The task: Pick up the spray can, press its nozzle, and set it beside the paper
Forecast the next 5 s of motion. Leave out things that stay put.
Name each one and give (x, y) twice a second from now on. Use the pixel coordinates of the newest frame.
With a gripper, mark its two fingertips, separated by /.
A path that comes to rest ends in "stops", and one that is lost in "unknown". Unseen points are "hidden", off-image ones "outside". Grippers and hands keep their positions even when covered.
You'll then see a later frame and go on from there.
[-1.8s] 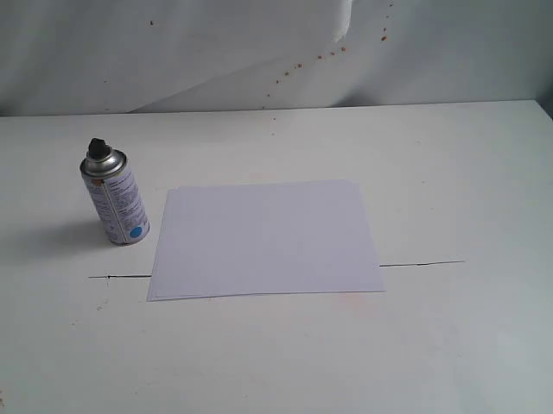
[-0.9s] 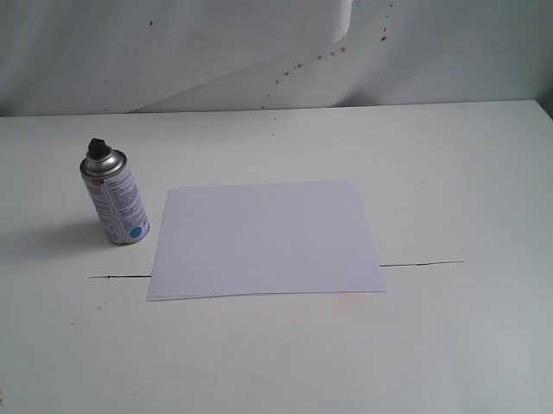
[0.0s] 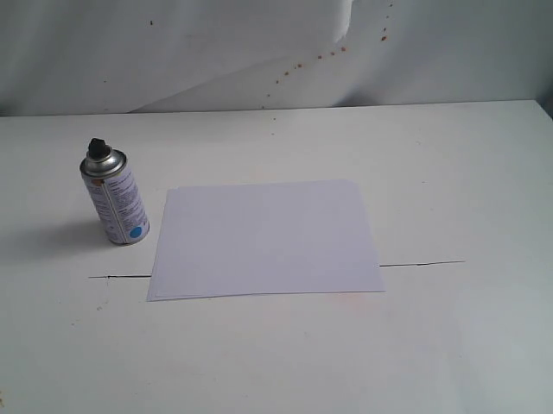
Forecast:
robot's left gripper: outside outside outside outside outside (43, 217)/(60, 218) (27, 259)/(89, 260) (34, 219)/(96, 227) (59, 222)/(111, 248) (65, 197)/(103, 231) (68, 186)/(93, 221)

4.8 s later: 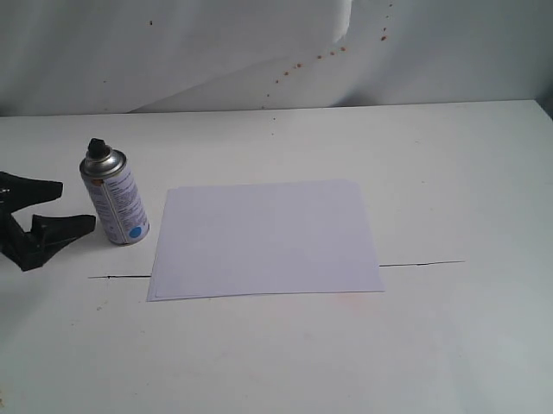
robot's left gripper: (61, 192)/(92, 225) (79, 175)/(96, 211) (91, 186)/(102, 220) (92, 184)/(104, 216) (111, 189)/(121, 223) (122, 180)/(134, 213) (129, 181)/(140, 215) (131, 174)/(144, 206) (131, 175)/(144, 204) (133, 184)/(146, 213) (134, 187)/(146, 212)

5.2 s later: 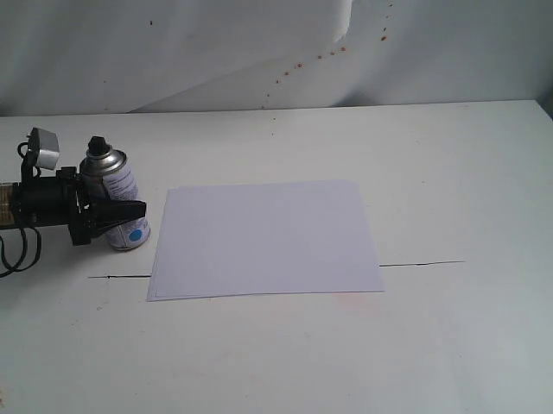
spray can with black nozzle: (115, 196) (113, 197) (110, 165) (129, 150) (148, 135) (170, 137) (182, 137) (194, 136) (186, 139) (174, 143) (158, 158)
robot's left gripper: (135, 189)/(145, 211) (134, 190)/(143, 213) (129, 161)/(141, 183) (145, 143)/(162, 165) (161, 133)/(181, 157) (192, 136)/(217, 161) (193, 137)/(218, 161) (198, 138)/(223, 162) (210, 123)/(237, 137) (178, 140)/(207, 161) (156, 150)/(186, 172)

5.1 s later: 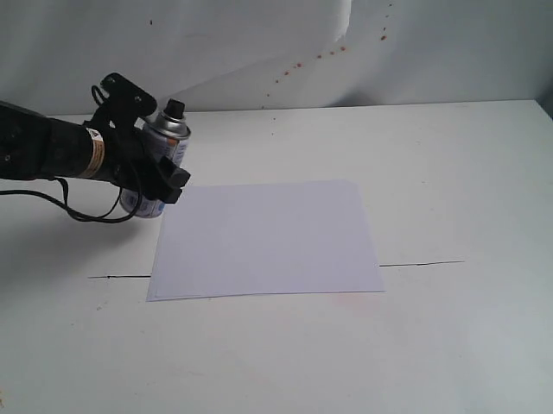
spray can with black nozzle: (156, 161) (146, 161) (170, 139) (172, 139) (174, 144) (177, 168) (182, 184) (192, 170) (200, 185) (204, 204) (209, 208)
robot's left gripper: (157, 155)/(187, 178) (149, 148)/(173, 181) (178, 124)/(197, 164) (180, 126)/(200, 164) (167, 134)/(196, 164) (171, 147)/(193, 186) (172, 174)/(185, 218) (196, 160)/(206, 205) (202, 173)/(208, 215) (205, 192)/(209, 234) (209, 198)/(214, 239)

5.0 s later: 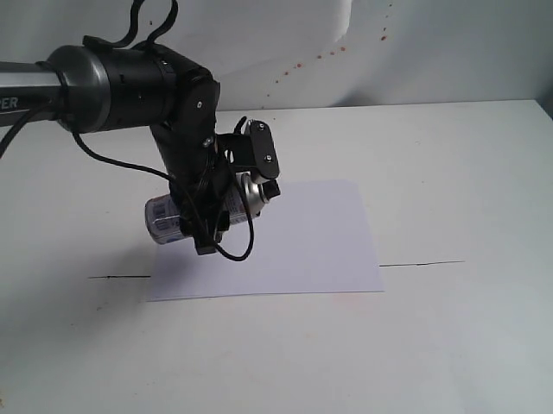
robot's left gripper: (209, 198)/(214, 239) (208, 204)/(212, 244) (211, 207)/(217, 247) (211, 208)/(217, 248) (211, 208)/(217, 248) (211, 208)/(217, 248) (210, 208)/(216, 249) (209, 210)/(215, 250) (212, 200)/(218, 240) stops
robot's right gripper: outside outside outside outside outside (511, 184)/(511, 184) (456, 158)/(456, 158) (429, 156)/(429, 156) (407, 152)/(407, 152) (378, 155)/(378, 155) (368, 154)/(368, 154)

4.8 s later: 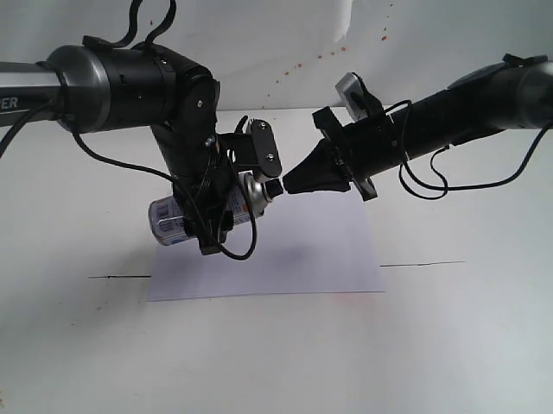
spray can with black nozzle: (213, 210) (208, 211) (205, 211) (205, 211) (208, 210) (214, 205) (224, 199) (236, 198) (236, 187) (223, 116) (216, 55)
robot's left gripper: (212, 199)/(218, 240) (209, 202)/(214, 242) (207, 203)/(211, 243) (207, 203)/(211, 243) (210, 201)/(215, 242) (212, 200)/(218, 240) (224, 188)/(235, 227) (236, 192)/(251, 229) (237, 187)/(253, 224) (227, 117)/(258, 144) (213, 48)/(251, 73)
robot's right gripper: (371, 155)/(371, 155) (362, 158)/(362, 158) (359, 160)/(359, 160) (359, 160)/(359, 160) (368, 157)/(368, 157) (467, 125)/(467, 125) outside outside stops

